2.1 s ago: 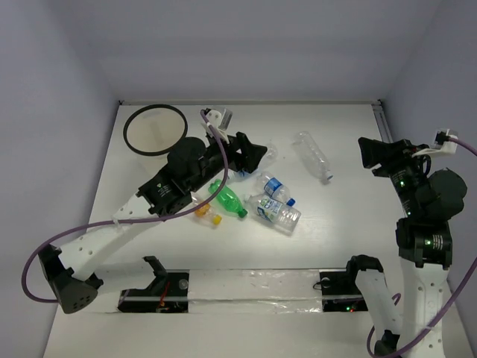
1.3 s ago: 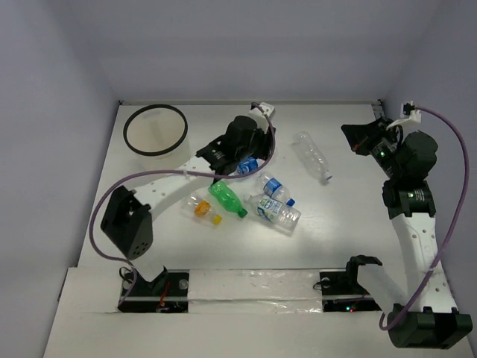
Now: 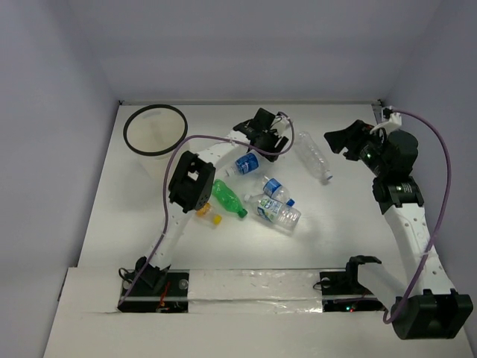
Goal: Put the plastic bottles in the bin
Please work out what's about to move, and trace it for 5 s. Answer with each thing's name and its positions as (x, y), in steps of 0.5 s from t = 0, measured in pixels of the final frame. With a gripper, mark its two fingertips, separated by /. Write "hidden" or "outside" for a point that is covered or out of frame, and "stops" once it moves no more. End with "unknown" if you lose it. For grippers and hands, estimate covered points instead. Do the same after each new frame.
clear bottle with blue label and white cap: (253, 160) (250, 133) (204, 77) (158, 91) (152, 104) (159, 126) (167, 146) (163, 149) stops
clear unlabelled bottle: (313, 156) (313, 156) (313, 156) (313, 156) (314, 150) (317, 121) (249, 75) (160, 95) (160, 118) (157, 137) (157, 137)
left gripper: (287, 139)/(272, 160) (278, 106)/(265, 128) (225, 51)/(213, 76) (167, 60)/(163, 83) (158, 74)/(157, 96) (163, 95)/(164, 116) (158, 88)/(160, 113) (152, 103)/(155, 136) (159, 102)/(159, 134) (179, 113)/(170, 144) (248, 143)/(234, 170)
right gripper: (325, 134)/(335, 153) (323, 127)/(331, 135) (307, 136)/(320, 135) (299, 141)/(313, 137) (299, 135)/(314, 132) (310, 109)/(323, 110) (255, 62)/(270, 87) (162, 87)/(181, 108) (162, 110)/(174, 128) (184, 115)/(193, 132) (275, 121)/(284, 146)

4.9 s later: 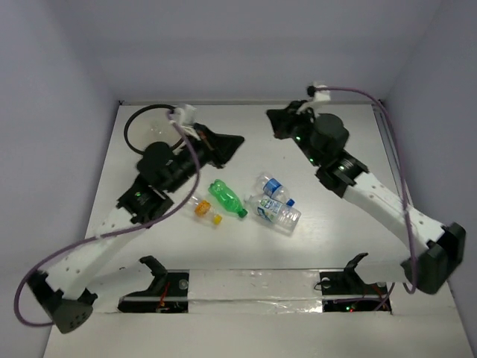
small bottle with blue cap: (275, 189) (275, 189) (275, 189) (275, 188) (269, 181) (263, 152) (190, 88) (155, 109) hidden (164, 132) (167, 137)
left gripper: (244, 139)/(222, 166) (266, 160)/(279, 186) (267, 163)/(273, 192) (269, 158)/(276, 186) (267, 153)/(275, 178) (255, 125)/(268, 149) (175, 72)/(198, 95) (127, 96)/(169, 104) (132, 110)/(171, 106) (130, 112)/(176, 102) (123, 109)/(176, 100)
right gripper: (267, 112)/(277, 137) (305, 158)/(312, 182) (299, 172)/(312, 194) (293, 175)/(309, 195) (287, 179)/(301, 196) (285, 184)/(302, 201) (277, 190)/(292, 203) (267, 197)/(285, 200) (260, 203)/(276, 200) (253, 210)/(267, 205) (258, 208)/(272, 203)

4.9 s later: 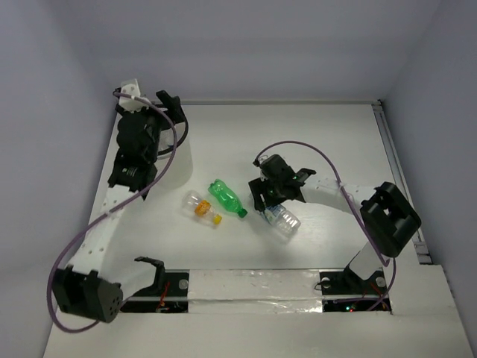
large clear bottle with blue-green label: (277, 213) (278, 198) (219, 106) (164, 91) (150, 112) (150, 111) (153, 99) (156, 109) (164, 128) (165, 133) (165, 133)
left gripper: (119, 107)/(176, 97) (144, 122)/(177, 122) (136, 132)/(162, 131) (137, 133)/(161, 134) (139, 134)/(163, 134) (138, 135)/(161, 133) (136, 136)/(160, 133) (136, 138)/(160, 135) (137, 146)/(161, 140) (129, 162)/(162, 161) (166, 179)/(195, 195)
right gripper: (258, 210)/(271, 204) (260, 193)/(278, 192) (212, 103)/(234, 124) (159, 82)/(179, 105) (140, 108)/(157, 126) (137, 107)/(152, 128) (141, 92)/(152, 117) (144, 105)/(153, 127) (147, 102)/(158, 126) (177, 117)/(189, 139) (240, 136)/(255, 163)

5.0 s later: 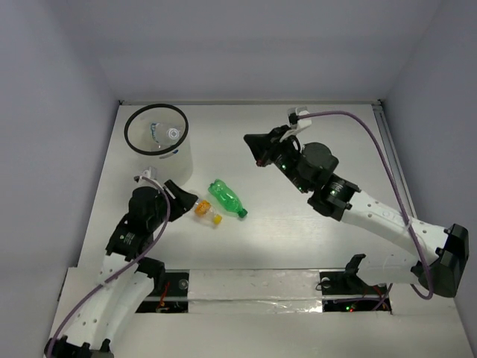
small bottle with orange label: (203, 208) (203, 208) (203, 208) (201, 206) (199, 202) (186, 169) (151, 97) hidden (131, 125) hidden (140, 131)
green bottle: (227, 198) (227, 198) (227, 198) (227, 198) (227, 198) (229, 199) (233, 198) (235, 188) (236, 162) (209, 98) (185, 91)
left gripper: (168, 181)/(198, 198) (177, 181)/(202, 199) (177, 178)/(200, 195) (174, 179)/(197, 194) (170, 175)/(196, 189) (155, 141)/(184, 156) (119, 72)/(150, 88) (100, 92)/(143, 88) (107, 118)/(148, 109) (96, 116)/(144, 91) (82, 130)/(134, 102)
right gripper: (244, 137)/(259, 164) (241, 172)/(257, 188) (230, 189)/(245, 198) (220, 191)/(231, 193) (215, 191)/(228, 189) (215, 190)/(230, 187) (219, 186)/(236, 188) (222, 173)/(240, 183) (225, 145)/(244, 160) (204, 81)/(218, 103) (179, 75)/(191, 98)

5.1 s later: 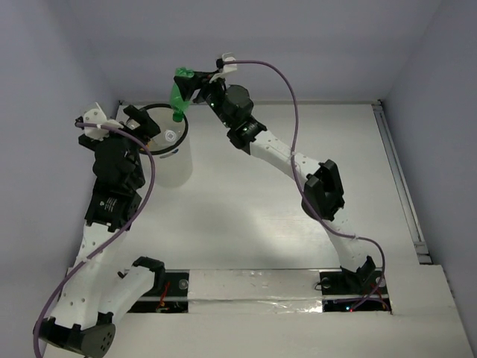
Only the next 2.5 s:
green bottle: (181, 92) (175, 106) (170, 110) (162, 110) stops
left gripper: (79, 134)/(131, 107) (100, 136)/(143, 116) (121, 121)/(150, 119) (117, 128)/(149, 122) (116, 136)/(153, 128) (117, 154)/(150, 146)
right gripper: (174, 78)/(186, 100) (165, 99)/(178, 120) (161, 113)/(175, 133) (176, 119)/(188, 140) (236, 119)/(251, 149) (316, 156)/(326, 189)

